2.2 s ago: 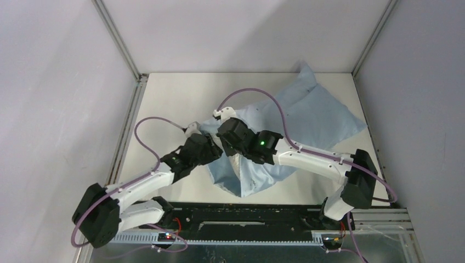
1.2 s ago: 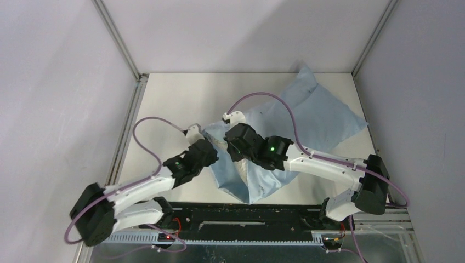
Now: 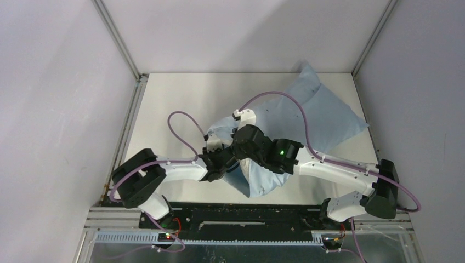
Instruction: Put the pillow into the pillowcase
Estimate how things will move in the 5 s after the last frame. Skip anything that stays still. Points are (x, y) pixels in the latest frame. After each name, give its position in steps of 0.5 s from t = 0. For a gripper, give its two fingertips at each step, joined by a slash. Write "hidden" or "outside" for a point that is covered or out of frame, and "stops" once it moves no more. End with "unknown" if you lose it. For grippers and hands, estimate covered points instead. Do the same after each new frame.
robot's left gripper: (213, 160)/(220, 159) (216, 164)/(216, 164) (216, 165)/(216, 165) (217, 165)/(217, 165) (216, 170)/(216, 170) (206, 183)/(206, 183) (207, 180)/(207, 180) (207, 166)/(214, 164) (213, 166)/(222, 165) (213, 169)/(222, 168) (212, 164)/(212, 164)
robot's right gripper: (232, 147)/(232, 147) (228, 152)/(228, 152) (224, 163)/(224, 163) (224, 162)/(224, 162) (224, 161)/(225, 161) (233, 154)/(233, 154) (226, 163)/(226, 163) (226, 162)/(226, 162) stops

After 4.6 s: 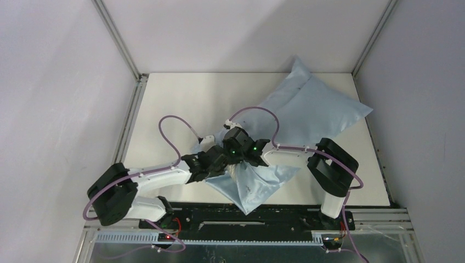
light blue pillowcase: (291, 135) (289, 136) (286, 137) (283, 137) (281, 136) (280, 137) (280, 134) (281, 130) (283, 131) (283, 131) (288, 130)
white pillow: (295, 131) (294, 132) (290, 133) (287, 134) (286, 134) (286, 134) (285, 132) (284, 129) (287, 129) hidden hidden
robot's left gripper: (213, 169)/(222, 168) (205, 160)/(205, 160) (190, 154)/(190, 154) (191, 139)/(191, 139) (190, 145)/(190, 145) (183, 153)/(183, 153) (183, 139)/(183, 139) (208, 149)/(208, 149) (203, 155)/(203, 155) stops
robot's right gripper: (222, 161)/(222, 161) (224, 160)/(225, 159) (227, 160)/(227, 160) (220, 158)/(222, 156) (205, 155)/(214, 146) (211, 149)/(216, 144) (216, 145)/(216, 145) (210, 132)/(217, 129) (211, 157)/(222, 148) (220, 170)/(230, 158) (239, 168)/(240, 166)

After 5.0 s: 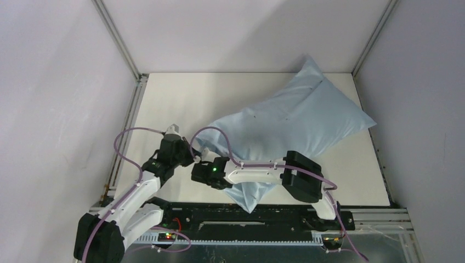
robot's left gripper: (200, 154)/(200, 154) (205, 156)/(209, 154) (201, 167)/(208, 164) (200, 161)/(210, 157) (198, 157)/(208, 152) (202, 154)/(206, 152) (205, 150)/(205, 150) (217, 151)/(217, 151) (208, 147)/(208, 147) (205, 149)/(205, 149) (204, 155)/(217, 151)
robot's right gripper: (239, 167)/(240, 167) (226, 160)/(226, 160) (217, 162)/(217, 162) (216, 163)/(216, 162) (215, 160)/(215, 160) (216, 159)/(216, 159) (223, 153)/(224, 153) (221, 143)/(221, 143) (213, 151)/(225, 147) (221, 164)/(235, 155) (239, 159)/(239, 159)

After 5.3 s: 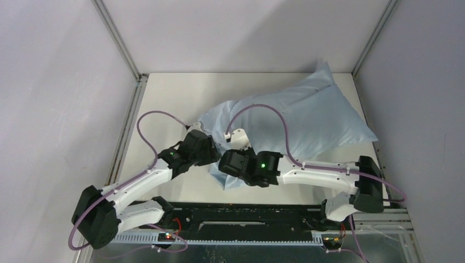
light blue pillowcase: (288, 125) (290, 126) (289, 127) (288, 127) (288, 127) (288, 127) (282, 126) (276, 125) (275, 124) stops
robot's left gripper: (209, 158)/(219, 155) (214, 159)/(214, 159) (216, 166)/(216, 166) (217, 165)/(217, 165) (214, 165)/(214, 165) (212, 164)/(212, 164) (220, 170)/(220, 170) (213, 162)/(213, 162) (207, 156)/(207, 156) (203, 151)/(203, 151) (201, 162)/(205, 161)
robot's right gripper: (246, 160)/(246, 160) (257, 174)/(257, 174) (246, 171)/(252, 168) (221, 181)/(228, 174) (227, 187)/(237, 175) (240, 176)/(240, 176) (230, 164)/(231, 164) (214, 173)/(224, 168) (217, 166)/(225, 161) (223, 172)/(231, 167) (216, 159)/(228, 152)

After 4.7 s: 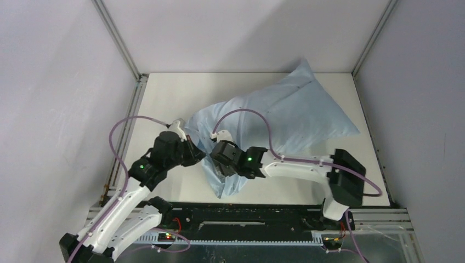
light blue pillowcase: (272, 124) (272, 125) (272, 125) (276, 123) (282, 122) (282, 122) (280, 122) (279, 123) stops
robot's left gripper: (205, 154)/(205, 154) (197, 162)/(202, 161) (198, 162)/(198, 162) (218, 136)/(218, 136) (232, 128)/(232, 128) (223, 133)/(225, 132) (212, 142)/(213, 141) (226, 141)/(226, 141) (211, 150)/(211, 150) (182, 132)/(187, 129) (188, 125)/(197, 119)
robot's right gripper: (220, 169)/(231, 163) (209, 160)/(220, 152) (218, 159)/(218, 159) (216, 135)/(216, 135) (210, 145)/(210, 144) (210, 143)/(210, 143) (210, 144)/(210, 144) (210, 144)/(210, 144) (210, 147)/(210, 147) (196, 156)/(202, 153) (223, 176)/(236, 167)

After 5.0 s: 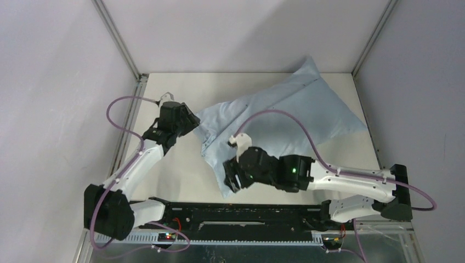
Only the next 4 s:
light blue pillowcase: (276, 124) (274, 124) (269, 124) (267, 125) (265, 126) (258, 125) (254, 125) stops
robot's left gripper: (189, 125)/(198, 120) (188, 121)/(188, 121) (180, 103)/(181, 102) (191, 92)/(205, 87) (229, 134)/(241, 133) (195, 125)/(207, 121) (188, 121)/(209, 119) (179, 124)/(200, 122) (179, 125)/(200, 123)
robot's right gripper: (225, 181)/(239, 172) (243, 192)/(257, 183) (255, 169)/(271, 166) (292, 103)/(313, 110) (300, 106)/(319, 115) (284, 122)/(303, 129) (291, 119)/(310, 124) (291, 124)/(311, 128) (290, 125)/(310, 128)

